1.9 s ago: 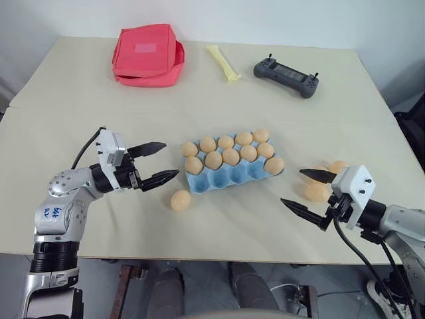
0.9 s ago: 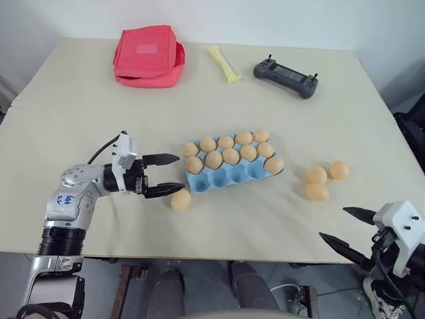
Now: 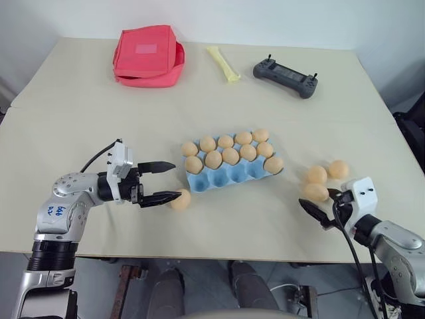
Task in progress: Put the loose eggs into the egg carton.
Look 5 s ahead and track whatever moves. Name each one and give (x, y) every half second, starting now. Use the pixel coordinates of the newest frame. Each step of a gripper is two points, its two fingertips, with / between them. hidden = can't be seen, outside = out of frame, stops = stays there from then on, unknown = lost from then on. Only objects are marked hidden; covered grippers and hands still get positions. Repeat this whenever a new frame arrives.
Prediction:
brown egg: (317, 193) (312, 196) (284, 174) (257, 164) (252, 166) (252, 166) (252, 166) (252, 166) (252, 166) (252, 166) hidden
brown egg: (317, 176) (317, 176) hidden hidden hidden (317, 176) (317, 176) (317, 176) (307, 178) (289, 163) (238, 161)
right gripper: (324, 189)/(298, 199) (319, 192)/(297, 197) (287, 167)/(269, 178) (254, 152)/(239, 169) (272, 153)/(255, 176) (331, 182)/(309, 200) (334, 171)/(309, 184) (318, 163)/(296, 175) (301, 166)/(291, 173) (282, 150)/(274, 158) (231, 149)/(225, 159)

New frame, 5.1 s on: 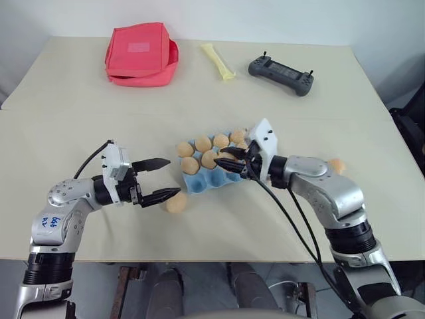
brown egg: (226, 161) (234, 171) stops
brown egg: (335, 167) hidden (335, 167) (335, 167) (335, 167) (322, 166) (258, 161) (224, 164) (218, 174) (216, 177) (216, 177)
left gripper: (171, 161)/(181, 189) (171, 160)/(181, 188) (177, 159)/(186, 187) (179, 159)/(188, 186) (178, 160)/(187, 187) (175, 163)/(186, 190) (165, 162)/(177, 189) (160, 165)/(172, 191) (158, 167)/(172, 192) (151, 174)/(167, 197) (149, 180)/(167, 203)
right gripper: (219, 150)/(213, 159) (236, 140)/(220, 163) (330, 173)/(306, 186) (364, 176)/(337, 183) (348, 154)/(323, 156) (327, 158)/(306, 162) (254, 152)/(241, 163) (218, 149)/(209, 166) (219, 145)/(207, 169) (244, 144)/(234, 172) (262, 156)/(257, 185)

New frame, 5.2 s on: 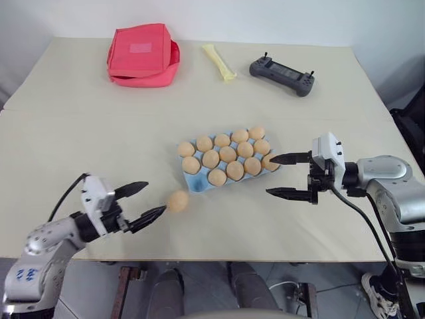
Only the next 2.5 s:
brown egg: (179, 201) (179, 201) (171, 201) (180, 178) (193, 176) (196, 177)
left gripper: (149, 183)/(167, 206) (177, 184)/(191, 208) (172, 190)/(184, 206) (182, 166)/(195, 182) (197, 155)/(211, 178) (176, 141)/(190, 167)

